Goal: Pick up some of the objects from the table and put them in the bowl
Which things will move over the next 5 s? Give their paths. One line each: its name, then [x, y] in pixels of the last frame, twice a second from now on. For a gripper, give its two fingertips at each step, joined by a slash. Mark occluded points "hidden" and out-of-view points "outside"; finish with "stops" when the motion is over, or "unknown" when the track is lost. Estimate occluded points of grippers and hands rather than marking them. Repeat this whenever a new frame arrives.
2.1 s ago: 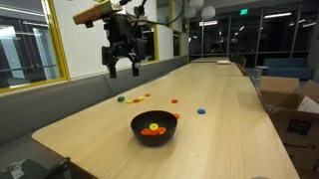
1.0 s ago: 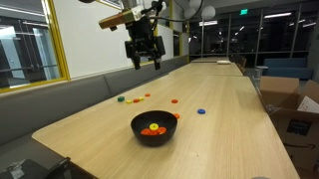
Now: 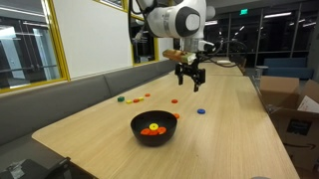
blue disc: [201, 111] [201, 111] [201, 111] [201, 111] [201, 111] [201, 111] [202, 111] [202, 111] [202, 104] [179, 97] [154, 104]
gripper: [195, 91]/[181, 85] [209, 103]/[195, 96] [209, 109]/[196, 102] [208, 112]/[195, 105] [208, 115]/[195, 108] [208, 115]/[195, 108] [208, 114]/[197, 108] [206, 114]/[200, 111] [206, 107]/[200, 104] [184, 100]/[176, 97] [157, 105]/[149, 101]

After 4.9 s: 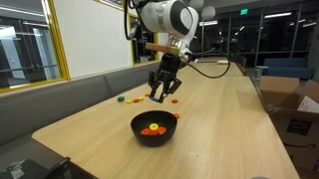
blue disc: [155, 99] [146, 133] [147, 133] [147, 133] [147, 133] [147, 133] [148, 132] [150, 130] stops
gripper: [160, 103]/[152, 99] [154, 112]/[141, 105] [169, 107]/[152, 99] [166, 109]/[153, 102] [174, 103]/[163, 98] [170, 106]/[161, 101] [168, 111]/[160, 105] [176, 109]/[168, 102] [176, 105]/[166, 98] [175, 108]/[162, 102] [183, 112]/[169, 106]

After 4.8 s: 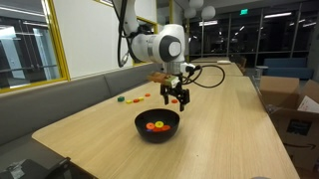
orange disc: hidden hidden hidden hidden hidden hidden hidden hidden [177, 110] [176, 103] [164, 97]
gripper: [181, 110]/[167, 104] [184, 115]/[170, 109] [184, 118]/[170, 111] [184, 119]/[170, 112] [183, 119]/[170, 113] [183, 118]/[170, 112] [179, 118]/[173, 115] [179, 118]/[173, 115] [181, 113]/[175, 111] [182, 103]/[175, 102] [168, 97]/[162, 97]

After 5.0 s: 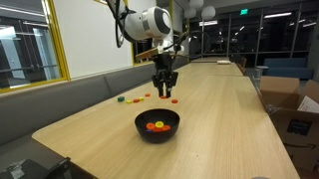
orange disc: [164, 97] [144, 100] [146, 114] [149, 127] stops
gripper: [168, 97]/[162, 97] [149, 101]/[141, 100] [155, 101]/[140, 97] [167, 87]/[154, 84] [171, 86]/[158, 84] [174, 95]/[162, 92] [178, 99]/[166, 96] [181, 101]/[169, 98] stops

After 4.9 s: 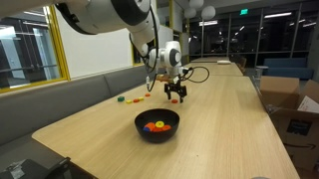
red disc: [174, 101] [174, 101] [175, 100] [177, 97] [177, 90] [170, 90] [157, 103] [152, 108] [151, 109] [152, 117] [157, 130]
gripper: [181, 102]/[170, 99] [181, 103]/[171, 101] [178, 102]/[173, 101] [181, 99]/[176, 98] [182, 87]/[177, 86] [175, 91]/[170, 89] [161, 105]/[158, 102] [143, 119]/[141, 115] [141, 117]/[140, 113] [154, 114]/[152, 108] [155, 117]/[152, 107]

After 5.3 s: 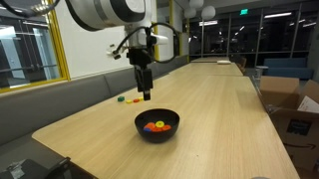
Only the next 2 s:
gripper: [147, 99]/[141, 92] [132, 64]/[118, 64] [106, 12]/[82, 21] outside outside

